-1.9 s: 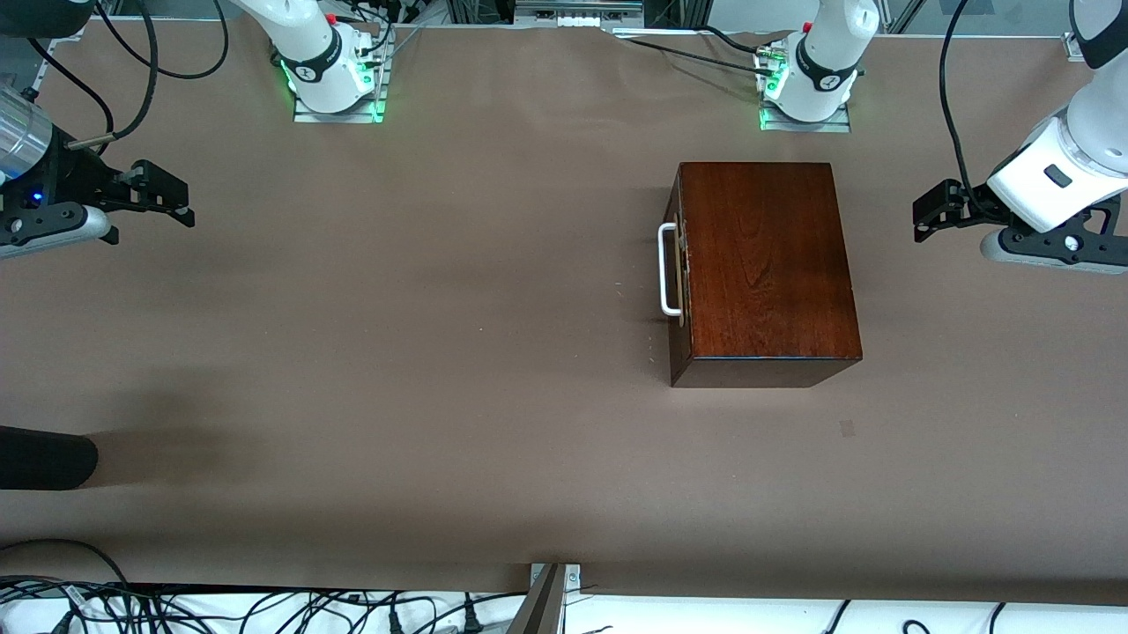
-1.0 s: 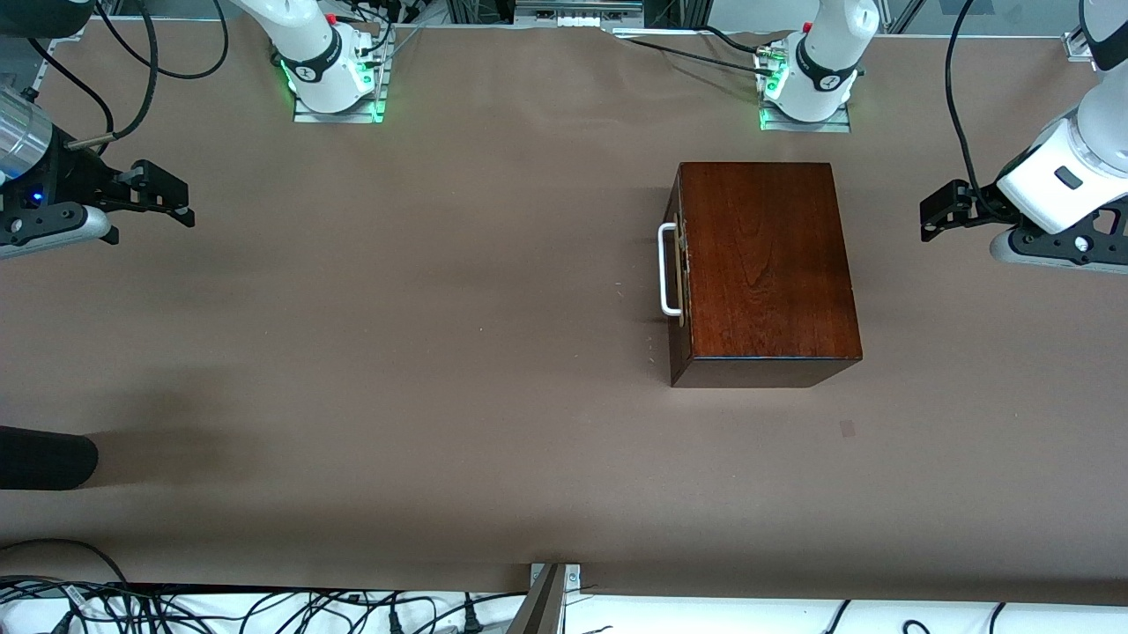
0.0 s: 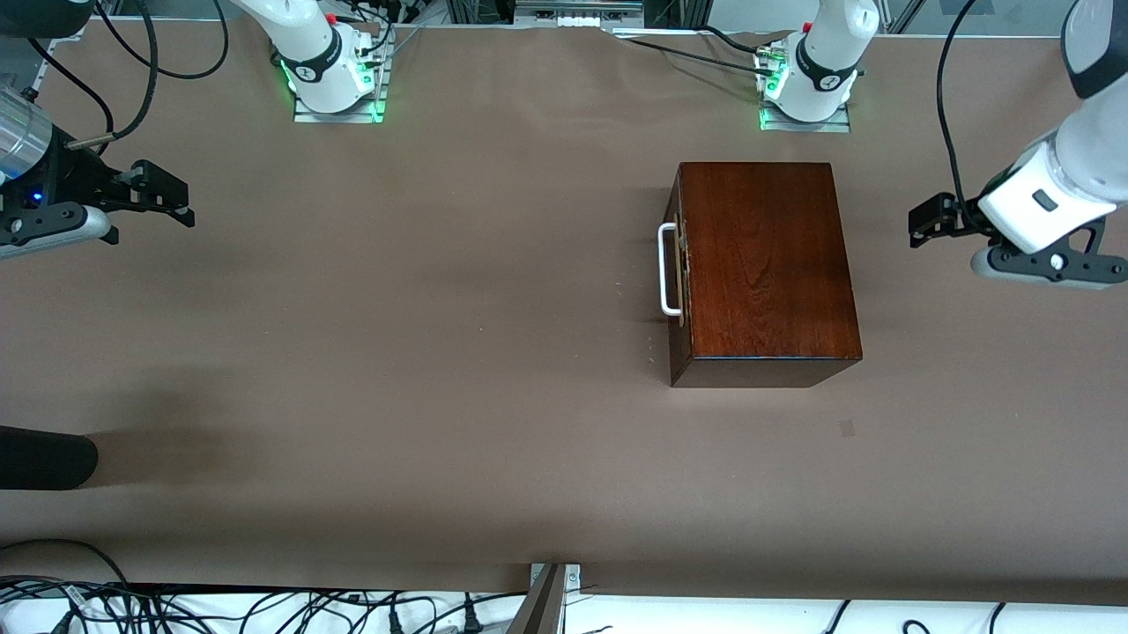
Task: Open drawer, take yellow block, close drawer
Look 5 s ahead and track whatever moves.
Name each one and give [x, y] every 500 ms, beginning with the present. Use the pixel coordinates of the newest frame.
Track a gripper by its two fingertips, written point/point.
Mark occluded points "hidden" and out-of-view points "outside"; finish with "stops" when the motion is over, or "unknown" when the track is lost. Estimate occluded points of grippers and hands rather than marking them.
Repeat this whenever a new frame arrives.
wooden drawer with white handle: [747, 271] [747, 271] [747, 271] [747, 271] [747, 271] [747, 271] [746, 271] [738, 271] [715, 271] [696, 271] [689, 271]
yellow block: hidden hidden hidden hidden hidden hidden hidden hidden [673, 236] [655, 236] [649, 236]
robot's left gripper: [915, 239]/[988, 247] [852, 245]/[920, 257] [685, 236]/[744, 242] [625, 250]/[680, 252] [612, 266]/[664, 266] [617, 268]/[667, 268] [616, 272]/[665, 274] [609, 275]/[657, 276] [581, 278]/[629, 277] [559, 278]/[607, 276] [555, 279]/[604, 277]

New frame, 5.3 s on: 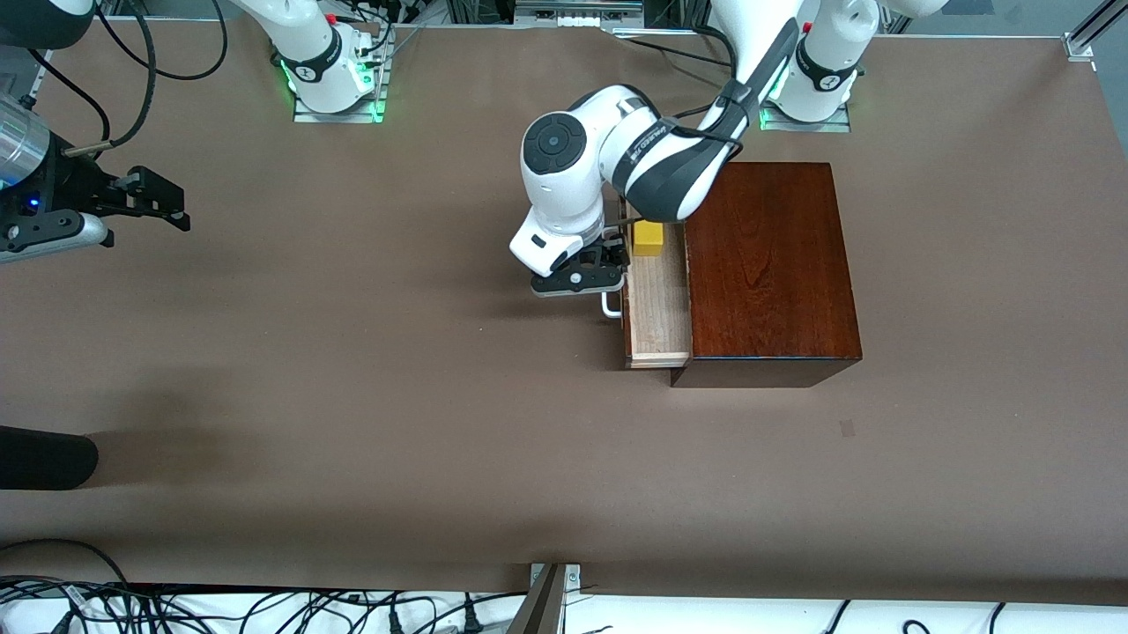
robot's left gripper: [556, 275]/[608, 270] [635, 271]/[696, 269] [788, 262]/[856, 274] [916, 258]/[984, 278] [921, 250]/[988, 271] [915, 233]/[981, 254] [916, 235]/[982, 256] [913, 238]/[979, 260] stops
robot's right gripper: [115, 240]/[185, 226] [139, 257]/[205, 243] [187, 260]/[251, 240] [358, 242]/[409, 204] [513, 239]/[543, 192] [608, 237]/[623, 190] [640, 246]/[645, 201] [641, 250]/[644, 207] [646, 257]/[648, 215] [647, 256]/[647, 232] [646, 250]/[647, 225]

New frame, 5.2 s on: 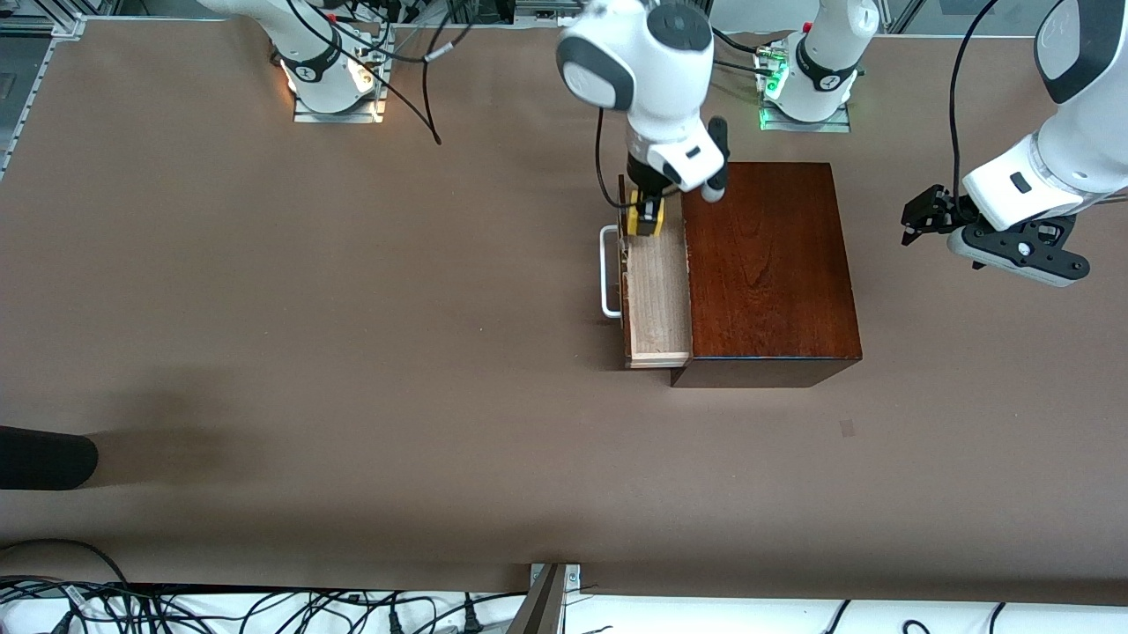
wooden drawer with white handle: [687, 271] [687, 271] [687, 271] [687, 271] [687, 271] [687, 271] [696, 271] [735, 271] [747, 271] stops
yellow block: [645, 215] [576, 216] [434, 297] [287, 348] [256, 325] [286, 309] [305, 299] [313, 300] stops
robot's left gripper: [908, 239]/[974, 261] [898, 238]/[963, 261] [798, 227]/[854, 263] [639, 181]/[676, 230] [565, 211]/[579, 265] [570, 239]/[568, 289] [600, 235]/[593, 283] [655, 240]/[651, 289] [652, 240]/[651, 289] [678, 194]/[707, 246] [822, 216]/[874, 261]
robot's right gripper: [643, 233]/[645, 207] [576, 223]/[587, 193] [411, 311]/[439, 281] [262, 362]/[298, 339] [236, 328]/[267, 314] [270, 307]/[297, 300] [293, 297]/[319, 294] [303, 303]/[329, 302] [279, 310]/[323, 304] [220, 293]/[273, 286] [138, 228]/[203, 218]

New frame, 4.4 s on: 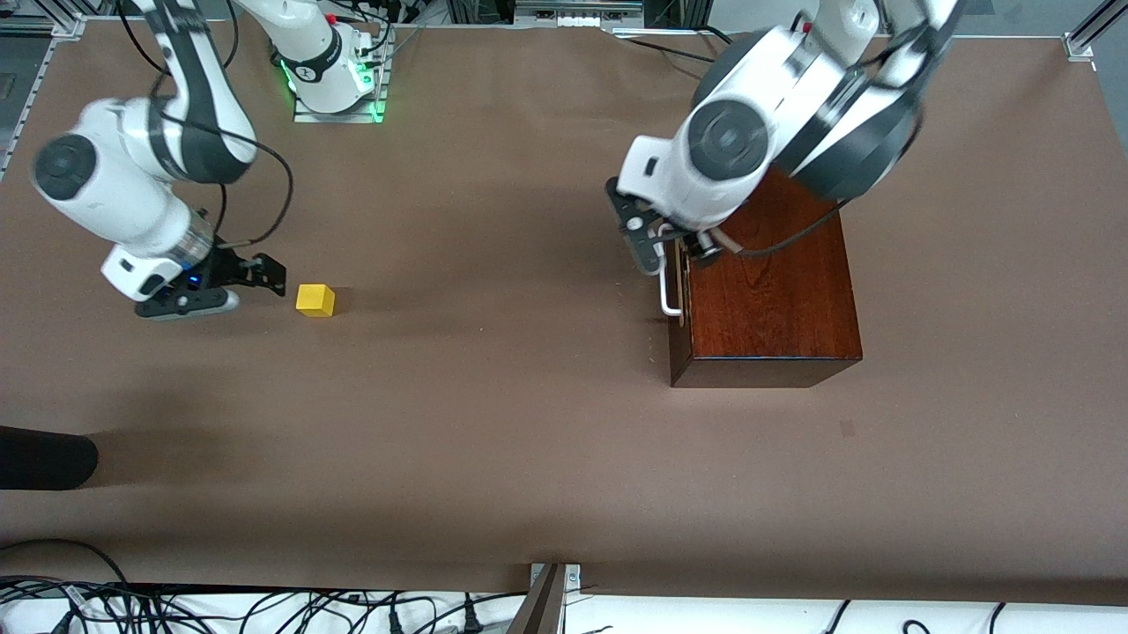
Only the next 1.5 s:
robot's left gripper: [668, 197]/[693, 250] [806, 215]/[856, 261] [946, 255]/[1016, 265] [960, 230]/[1028, 236]
robot's right gripper: [228, 298]/[280, 291] [148, 233]/[211, 223] [100, 219]/[173, 208] [94, 220]/[168, 209]

